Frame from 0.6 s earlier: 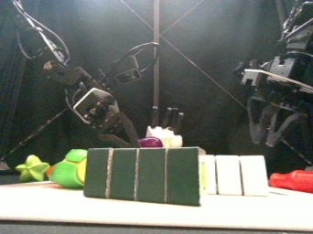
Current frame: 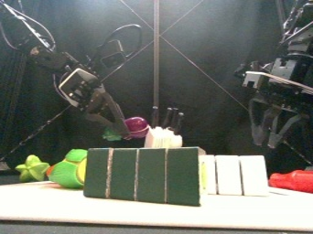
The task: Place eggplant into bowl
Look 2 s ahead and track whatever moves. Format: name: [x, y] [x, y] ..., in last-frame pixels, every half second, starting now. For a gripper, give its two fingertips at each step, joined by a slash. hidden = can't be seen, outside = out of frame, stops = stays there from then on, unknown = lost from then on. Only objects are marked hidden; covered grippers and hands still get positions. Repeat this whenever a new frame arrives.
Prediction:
purple toy eggplant: [127, 129] [110, 132] [102, 144] [98, 152] hidden
left gripper: [130, 137]/[127, 132] [112, 140]/[109, 135] [105, 150]/[102, 146] [101, 159]/[99, 154] [101, 160]/[99, 153]
right gripper: [258, 145]/[272, 148] [259, 148]/[273, 151] [260, 153]/[274, 155] stops

